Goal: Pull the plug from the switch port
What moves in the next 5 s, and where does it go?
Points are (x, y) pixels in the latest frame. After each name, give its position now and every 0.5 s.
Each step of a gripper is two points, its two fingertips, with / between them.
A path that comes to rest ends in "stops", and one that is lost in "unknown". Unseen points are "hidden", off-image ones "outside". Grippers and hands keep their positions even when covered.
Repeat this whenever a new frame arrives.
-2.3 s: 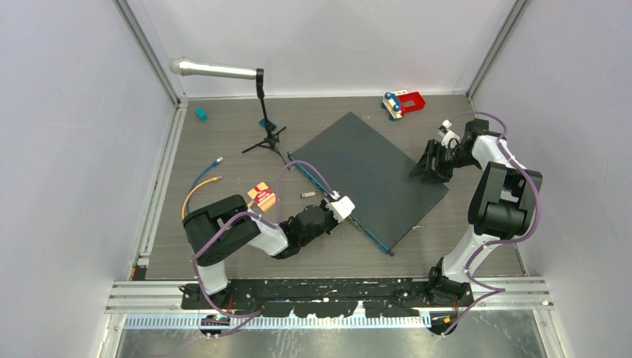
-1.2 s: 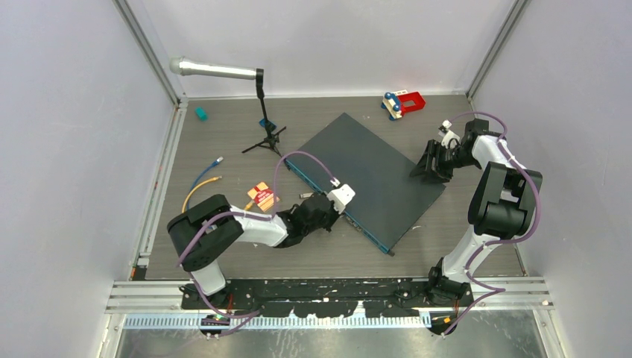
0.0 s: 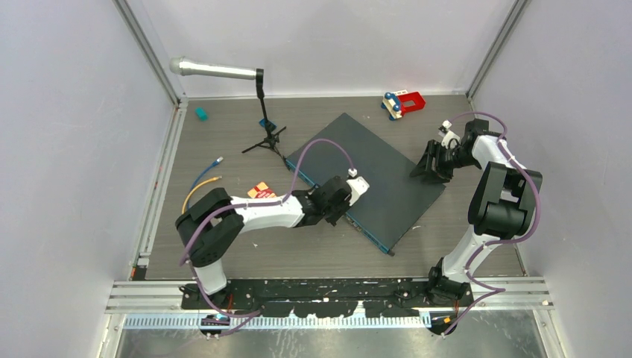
left gripper: (342, 217)/(337, 211) (338, 218)/(334, 214) (336, 217)/(332, 213) (334, 215)/(333, 210) (333, 213)/(335, 208) (333, 212)/(335, 207) (333, 211)/(335, 206) (333, 210)/(334, 205) (335, 209)/(333, 204) (334, 208)/(331, 203) (326, 212)/(323, 207)

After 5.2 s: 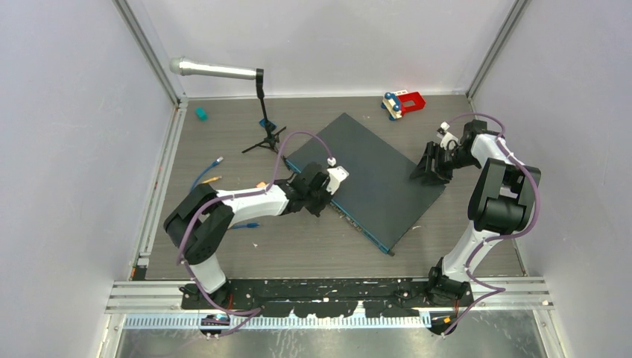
left gripper: (321, 215)/(319, 209) (322, 209)/(319, 203) (319, 200)/(314, 193) (315, 196)/(311, 189) (314, 200)/(313, 194) (321, 206)/(321, 201) (335, 212)/(333, 206) stops
right gripper: (409, 179)/(422, 184) (409, 179)/(422, 184) (409, 176)/(422, 181) (408, 173)/(419, 177) (404, 172)/(413, 177) stops

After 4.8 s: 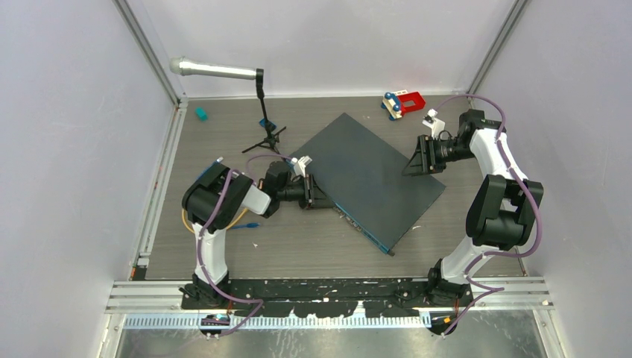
left gripper: (335, 207)/(332, 202) (335, 209)/(332, 204) (335, 213)/(331, 208) (332, 218)/(329, 212) (334, 220)/(330, 214) (337, 219)/(332, 213) stops

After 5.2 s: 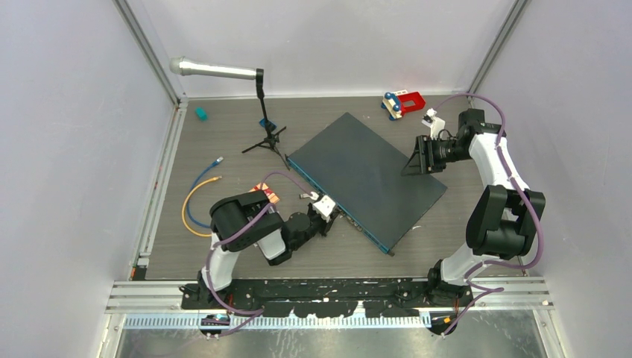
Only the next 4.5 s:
left gripper: (339, 215)/(334, 209) (339, 212)/(334, 206) (341, 211)/(336, 205) (340, 210)/(335, 205) (339, 210)/(335, 204) (339, 211)/(335, 205) (336, 215)/(333, 209) (332, 224)/(331, 217) (336, 227)/(335, 220) (342, 225)/(339, 218)

